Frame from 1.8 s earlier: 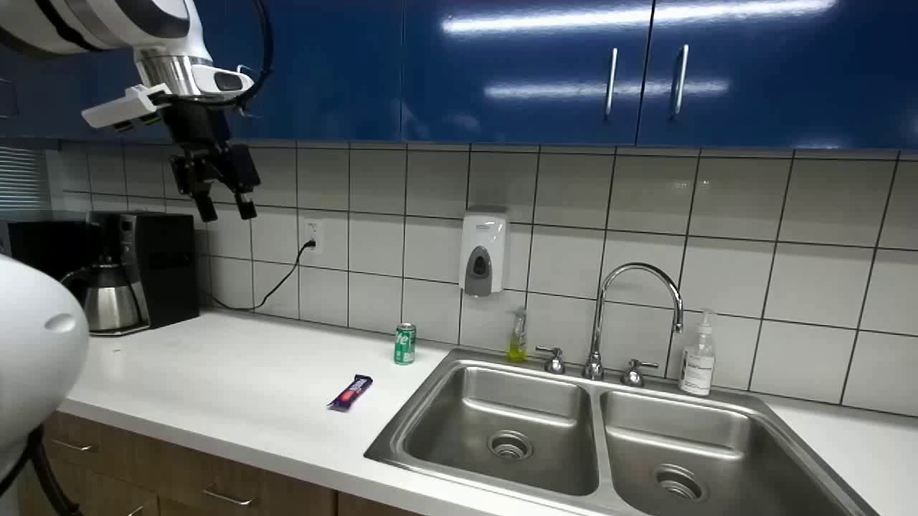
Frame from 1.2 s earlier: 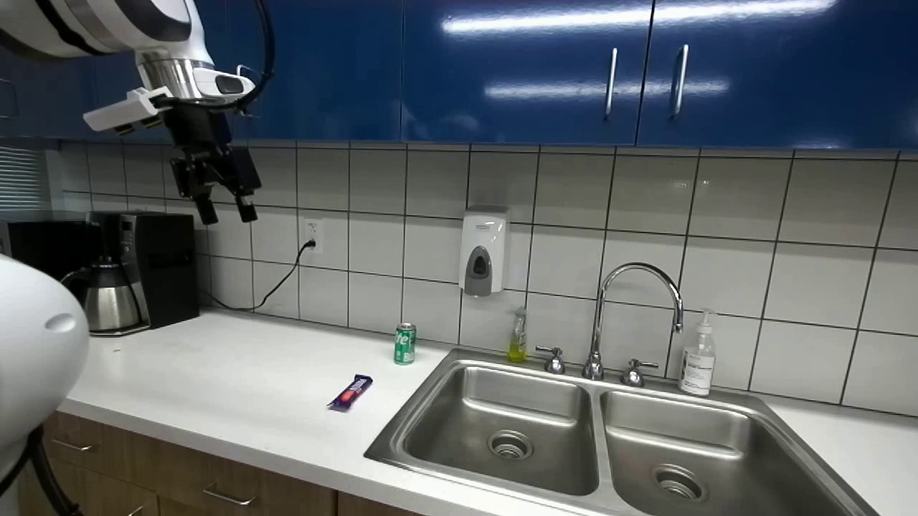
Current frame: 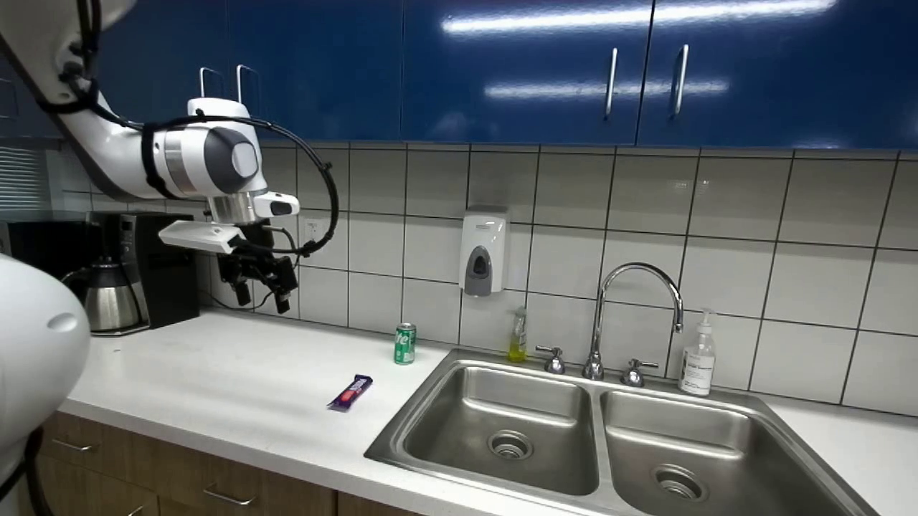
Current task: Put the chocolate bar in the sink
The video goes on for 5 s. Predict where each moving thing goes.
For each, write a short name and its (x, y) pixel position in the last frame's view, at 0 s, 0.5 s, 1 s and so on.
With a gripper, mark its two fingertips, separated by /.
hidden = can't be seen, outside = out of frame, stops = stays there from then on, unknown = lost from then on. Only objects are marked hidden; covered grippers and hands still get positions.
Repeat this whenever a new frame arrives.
gripper: (285, 310)/(247, 305) (326, 328)/(288, 326) (346, 347)/(310, 347) (352, 364)/(317, 364) (363, 377)/(329, 378) (370, 382)/(337, 384) (370, 382)/(337, 384) (371, 385)/(337, 386) (371, 386)/(338, 388) (368, 393)/(335, 394) (355, 397)/(336, 396)

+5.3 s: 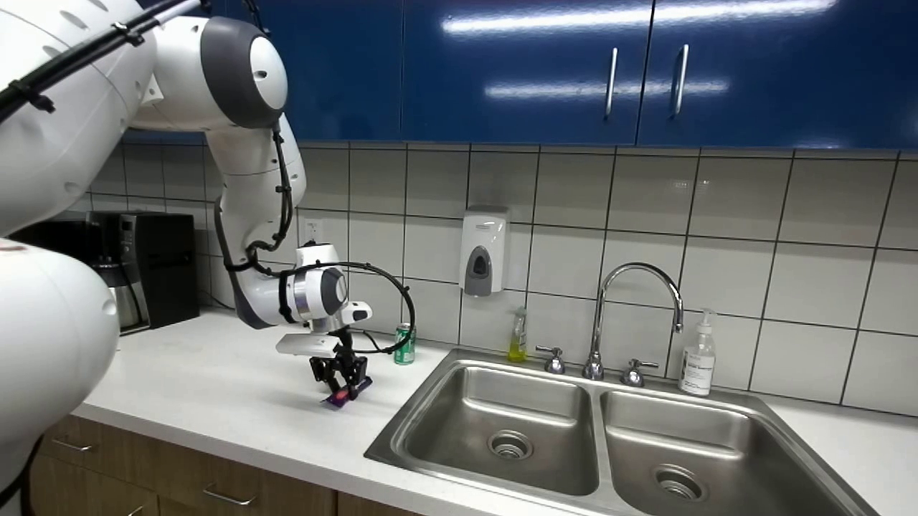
purple chocolate bar: (347, 393) (353, 386) (368, 372) (387, 365) (414, 374) (444, 389) (476, 407) (489, 427) (488, 441) (494, 451) (498, 457)
gripper: (354, 397)/(338, 396) (359, 393)/(345, 392) (376, 367)/(362, 367) (394, 371)/(380, 370) (420, 381)/(407, 380) (449, 395)/(436, 392) (481, 417)/(468, 413) (493, 437)/(481, 432) (491, 450)/(479, 444) (498, 458)/(486, 452) (501, 464)/(490, 458)

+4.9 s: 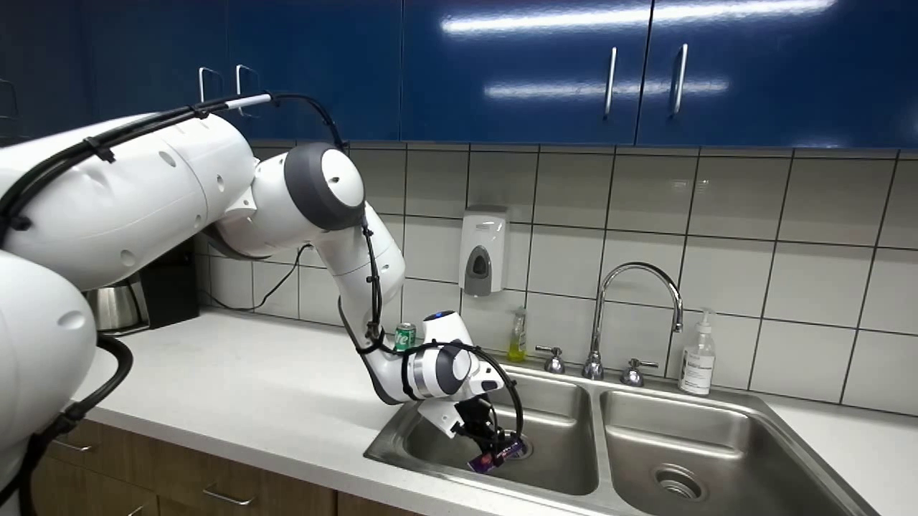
gripper: (500, 463)/(489, 457) (503, 466)/(492, 460) (508, 463)/(485, 450) (507, 453)/(483, 440) (510, 430)/(486, 420) (501, 414)/(475, 407) (484, 404)/(454, 401) (470, 397)/(438, 396) (453, 386)/(420, 387) (432, 383)/(396, 384) (415, 380)/(378, 383)

